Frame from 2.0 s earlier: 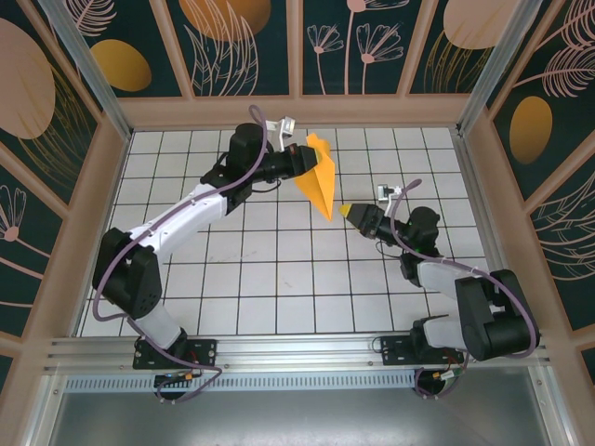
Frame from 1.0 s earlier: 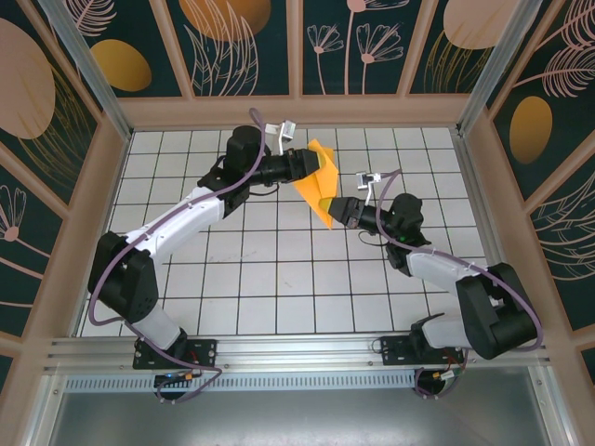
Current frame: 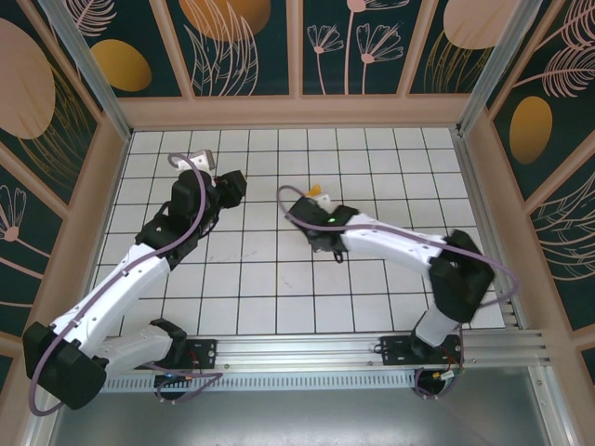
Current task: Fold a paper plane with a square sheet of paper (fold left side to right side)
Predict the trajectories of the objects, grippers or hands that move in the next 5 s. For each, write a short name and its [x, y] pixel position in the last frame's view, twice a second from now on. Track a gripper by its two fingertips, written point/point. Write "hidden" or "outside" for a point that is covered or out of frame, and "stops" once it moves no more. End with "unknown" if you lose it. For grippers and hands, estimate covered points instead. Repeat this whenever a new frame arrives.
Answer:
orange folded paper: [314, 216] [317, 240] [313, 243] [312, 244] [314, 244] [316, 245] [317, 246] stops
robot's left gripper: [224, 179]/[239, 175] [206, 182]/[223, 176] [215, 187]/[234, 181] [283, 225]/[298, 219] [302, 237]/[308, 235] [306, 236]/[306, 236] [311, 235]/[311, 235] [309, 239]/[312, 238] [289, 219]/[297, 219] [306, 253]/[314, 253] [310, 257]/[318, 257]
robot's right gripper: [328, 231]/[331, 230] [325, 250]/[328, 247] [309, 268]/[330, 251] [335, 233]/[363, 235] [344, 232]/[366, 239] [335, 227]/[350, 231] [325, 222]/[334, 224] [327, 231]/[328, 231] stops

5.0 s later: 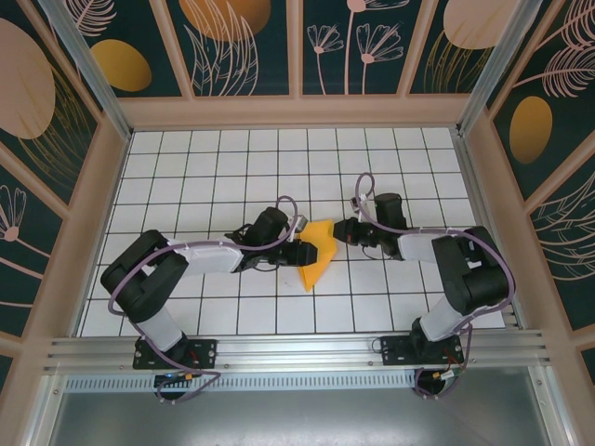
orange folded paper: [317, 251] [321, 242] [324, 235] [312, 252] [314, 249] [322, 251] [329, 252] [330, 255] [333, 256] stops
robot's left gripper: [310, 257]/[318, 257] [305, 237]/[316, 237] [293, 232]/[306, 232] [300, 243]/[310, 243] [307, 258]/[314, 258] [310, 255]/[319, 254] [318, 249]/[326, 248] [329, 259]/[336, 259] [330, 248]/[340, 249] [321, 234]/[332, 234] [333, 251]/[342, 252]
robot's right gripper: [330, 231]/[330, 231] [332, 222]/[332, 222] [332, 216]/[333, 216] [322, 230]/[322, 230] [324, 229]/[324, 229] [334, 232]/[334, 232] [342, 234]/[342, 234] [344, 237]/[344, 237] [350, 241]/[350, 241] stops

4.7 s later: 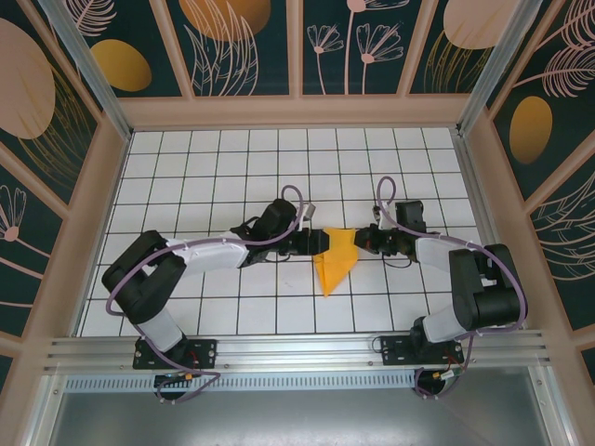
robot's left gripper: [319, 244]/[330, 243] [337, 260]/[345, 260] [331, 265]/[338, 265] [320, 268]/[326, 268] [320, 268]/[325, 267] [320, 268]/[326, 267] [320, 268]/[326, 267] [320, 268]/[326, 267] [323, 255]/[329, 255] [325, 263]/[331, 263] [325, 263]/[330, 263]
robot's right gripper: [352, 239]/[353, 240] [352, 237]/[353, 237] [352, 235]/[352, 236] [349, 236]/[352, 237] [347, 237]/[358, 242] [338, 246]/[350, 252] [345, 240]/[363, 251] [341, 259]/[345, 261] [343, 258]/[344, 259] [342, 258]/[345, 259] [337, 251]/[344, 255]

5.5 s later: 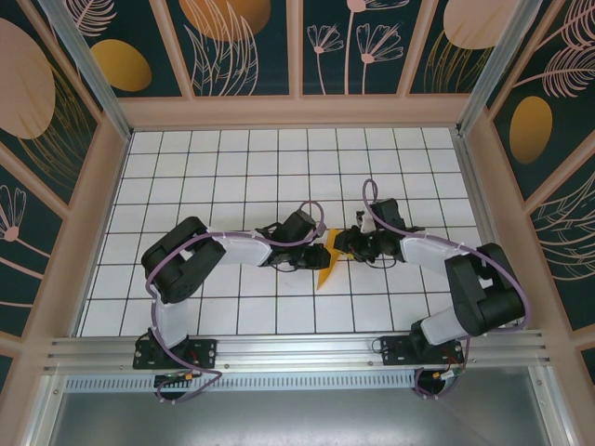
orange folded paper: [337, 253] [338, 252] [338, 252] [338, 252] [338, 251] [337, 250] [335, 248] [329, 244] stops
robot's left gripper: [325, 263]/[329, 263] [325, 262]/[327, 262] [325, 261]/[327, 261] [325, 261]/[327, 261] [325, 261]/[327, 261] [325, 260]/[327, 260] [325, 260]/[327, 260] [319, 256]/[323, 256] [322, 252]/[329, 253] [314, 259]/[327, 265] [324, 257]/[338, 264]
robot's right gripper: [333, 246]/[340, 250] [332, 242]/[343, 249] [342, 246]/[350, 251] [344, 256]/[349, 258] [341, 254]/[346, 256] [338, 246]/[346, 249] [332, 241]/[339, 245] [333, 245]/[338, 248] stops

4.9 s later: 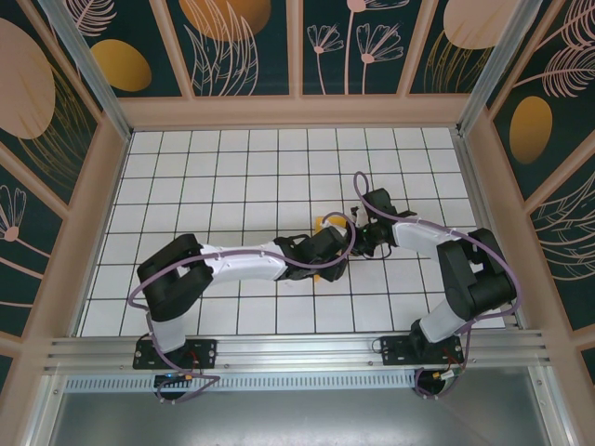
robot's left gripper: [325, 257]/[339, 264] [323, 259]/[337, 267] [314, 261]/[329, 269] [321, 258]/[333, 264] [321, 257]/[333, 264] [312, 264]/[326, 272] [319, 261]/[328, 266] [323, 263]/[324, 264] [326, 263]/[327, 263] [316, 263]/[317, 263] [315, 256]/[316, 256]
robot's right gripper: [335, 246]/[338, 248] [335, 247]/[338, 249] [333, 245]/[336, 246] [333, 245]/[336, 246] [333, 245]/[337, 247] [332, 245]/[335, 247] [332, 245]/[335, 247] [331, 244]/[335, 247] [337, 221]/[352, 230] [346, 228]/[361, 236] [330, 241]/[344, 247]

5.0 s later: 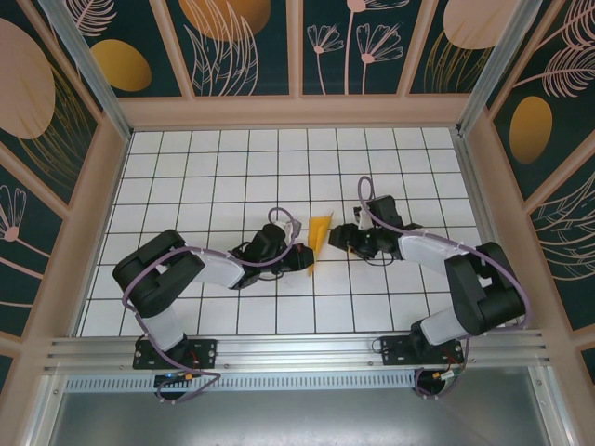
robot's left gripper: [315, 256]/[315, 256] [312, 255]/[312, 255] [310, 255]/[310, 254] [308, 255]/[308, 255] [304, 247]/[310, 244] [300, 230]/[307, 226] [311, 227]/[312, 227] [313, 226]/[314, 226] stops
robot's right gripper: [330, 241]/[344, 247] [323, 238]/[336, 244] [317, 236]/[329, 242] [317, 236]/[327, 242] [317, 237]/[327, 242] [317, 237]/[327, 242] [317, 237]/[327, 242] [316, 236]/[327, 241] [329, 229]/[332, 231] [319, 227]/[322, 228] [314, 238]/[317, 239]

